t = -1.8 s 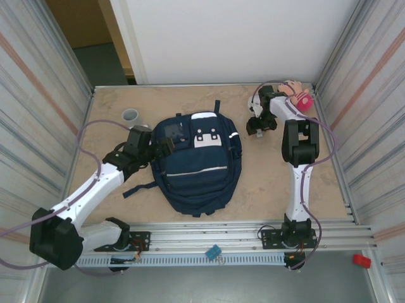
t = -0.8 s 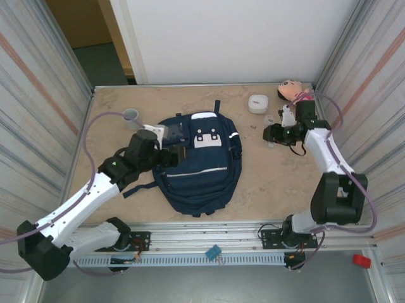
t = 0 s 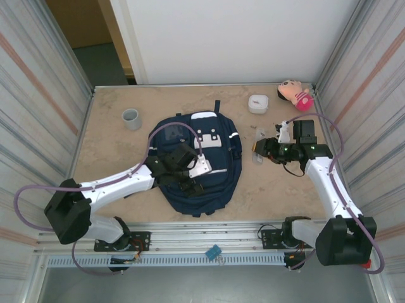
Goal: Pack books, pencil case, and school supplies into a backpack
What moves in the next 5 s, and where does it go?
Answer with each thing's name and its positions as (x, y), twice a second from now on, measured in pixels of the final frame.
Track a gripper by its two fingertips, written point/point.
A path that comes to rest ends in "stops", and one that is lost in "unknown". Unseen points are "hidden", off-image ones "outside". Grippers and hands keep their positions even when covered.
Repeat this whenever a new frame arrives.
navy blue backpack: (197, 162) (197, 162) (197, 162) (199, 162) (211, 165) (214, 163) stops
clear plastic pencil case: (259, 146) (258, 147) (257, 148) (258, 147) (273, 141) (249, 161) (234, 161) (220, 161) (220, 159) (220, 157) (219, 155)
robot's left gripper: (190, 164)/(199, 186) (186, 168)/(193, 185) (181, 157)/(188, 169) (187, 170)/(188, 171) (211, 160)/(212, 161) (214, 153)/(215, 153) (215, 152)/(216, 152) stops
robot's right gripper: (254, 148)/(261, 152) (251, 151)/(258, 155) (251, 151)/(258, 155) (251, 150)/(257, 154) (268, 141)/(273, 147) (247, 160)/(251, 166) (231, 162)/(235, 170) (224, 152)/(228, 163) (224, 160)/(227, 168) (216, 162)/(218, 166) (214, 157)/(217, 164)

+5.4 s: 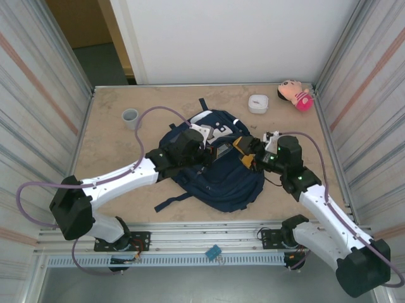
robot's left gripper: (214, 148)/(215, 149) (209, 146)/(221, 149) (191, 168)/(203, 175) (193, 176)/(202, 187) (195, 179)/(198, 183) (196, 178)/(199, 184) (199, 181)/(199, 182) (198, 183)/(198, 183) (198, 183)/(199, 184) (202, 184)/(202, 185) (204, 182)/(209, 193)
robot's right gripper: (234, 143)/(239, 155) (228, 140)/(233, 155) (234, 153)/(241, 167) (234, 156)/(241, 168) (233, 149)/(237, 158) (231, 143)/(234, 153) (234, 140)/(240, 152) (226, 173)/(235, 159) (221, 184)/(219, 171) (215, 172)/(215, 170) (218, 173)/(218, 172)

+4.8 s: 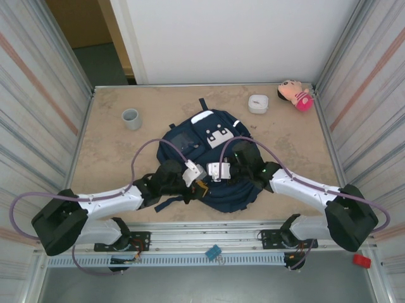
robot's left gripper: (206, 186)/(208, 188) (189, 164)/(196, 181) (202, 168)/(203, 176) (203, 176)/(203, 177) (204, 175)/(205, 176) (205, 175)/(206, 175) (205, 174)/(205, 175) (205, 172)/(205, 173) (205, 173)/(205, 173) (205, 171)/(206, 171) (204, 166)/(209, 178)
robot's right gripper: (214, 170)/(214, 169) (222, 175)/(222, 173) (223, 173)/(223, 172) (225, 164)/(224, 157) (227, 172)/(234, 164) (218, 180)/(228, 177) (217, 176)/(222, 175) (222, 174)/(223, 173) (219, 177)/(223, 176) (227, 172)/(228, 172) (231, 176)/(232, 176)

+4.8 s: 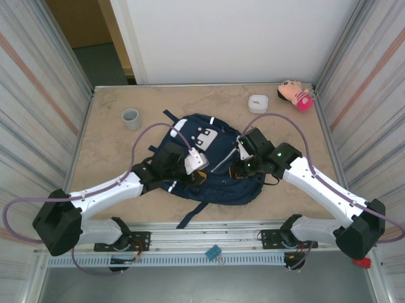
robot's left gripper: (202, 168)/(205, 174) (217, 163)/(221, 178) (221, 174)/(222, 175) (220, 173)/(221, 174) (206, 165)/(210, 174) (172, 169)/(185, 166) (168, 166)/(179, 158) (174, 144)/(183, 134) (183, 171)/(189, 160) (189, 173)/(190, 172) (175, 167)/(176, 165)
robot's right gripper: (232, 172)/(233, 172) (231, 176)/(231, 176) (231, 175)/(232, 175) (230, 175)/(230, 175) (230, 173)/(230, 173) (225, 177)/(226, 177) (216, 185)/(217, 185) (201, 182)/(202, 182) (200, 182)/(200, 182) (200, 182)/(200, 181) (220, 177)/(221, 176)

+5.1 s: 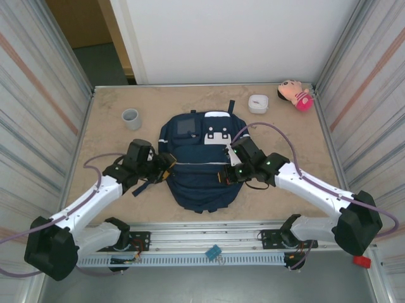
navy blue backpack: (204, 158) (203, 159) (203, 159) (202, 160) (201, 160) (201, 160) (201, 160) (202, 160) (201, 157) (203, 150) (204, 148)
robot's left gripper: (169, 169)/(174, 161) (187, 161)/(196, 172) (208, 168)/(209, 172) (197, 164)/(198, 173) (217, 167)/(218, 177) (218, 168)/(218, 169) (213, 164)/(214, 170) (182, 130)/(200, 142) (166, 173)/(178, 173) (167, 142)/(185, 142) (121, 146)/(147, 148)
robot's right gripper: (220, 177)/(221, 177) (219, 177)/(219, 177) (220, 176)/(220, 176) (228, 173)/(229, 173) (225, 174)/(225, 174) (233, 165)/(233, 165) (231, 160)/(233, 160) (233, 140)/(250, 144) (228, 171)/(237, 173) (239, 142)/(256, 146) (271, 137)/(293, 140)

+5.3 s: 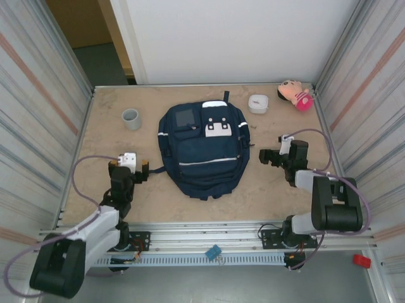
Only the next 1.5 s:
robot's left gripper: (117, 160)/(141, 160) (116, 143)/(138, 142) stops
robot's right gripper: (264, 151)/(284, 151) (266, 143)/(286, 143) stops

